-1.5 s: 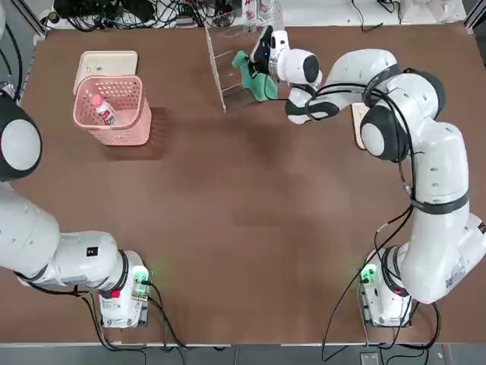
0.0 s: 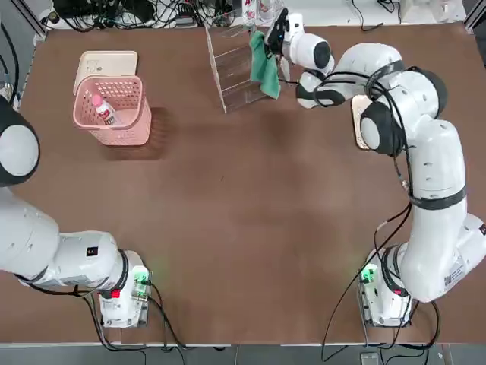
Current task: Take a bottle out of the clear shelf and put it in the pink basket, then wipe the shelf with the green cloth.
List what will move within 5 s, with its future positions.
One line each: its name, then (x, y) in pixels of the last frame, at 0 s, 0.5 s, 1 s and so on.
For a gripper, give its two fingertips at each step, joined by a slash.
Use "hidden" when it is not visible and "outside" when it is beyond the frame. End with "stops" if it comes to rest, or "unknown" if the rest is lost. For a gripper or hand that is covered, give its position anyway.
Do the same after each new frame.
green cloth: (264, 66) (264, 67) (256, 70) (249, 71) (248, 68) (263, 60) (276, 52) (296, 46) (313, 69) (354, 59) (378, 67)
right gripper: (264, 46)/(267, 49) (259, 49)/(261, 51) (248, 51)/(250, 53) (242, 51)/(244, 54) (246, 46)/(249, 48) (263, 39)/(265, 41) (278, 31)/(280, 33) (295, 27)/(297, 30) (310, 33)/(312, 36) (355, 36)/(356, 39) (384, 45)/(386, 47)

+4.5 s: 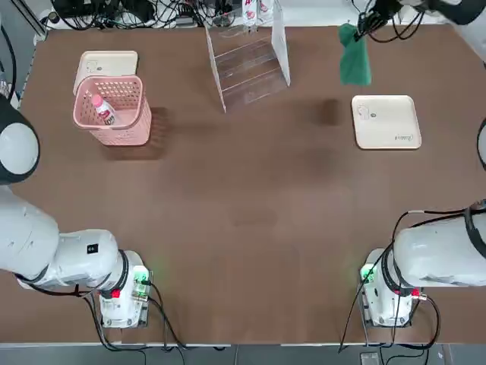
green cloth: (354, 59) (378, 67) (389, 86) (396, 103) (403, 114) (409, 119) stops
right gripper: (355, 36)/(356, 39) (384, 45)/(386, 47) (395, 68)/(396, 70) (403, 86)/(405, 88) (412, 99)/(413, 101) (421, 108)/(423, 111) (423, 109)/(424, 112) (427, 102)/(427, 108) (440, 82)/(434, 96) (441, 46)/(430, 60) (429, 27)/(409, 31)

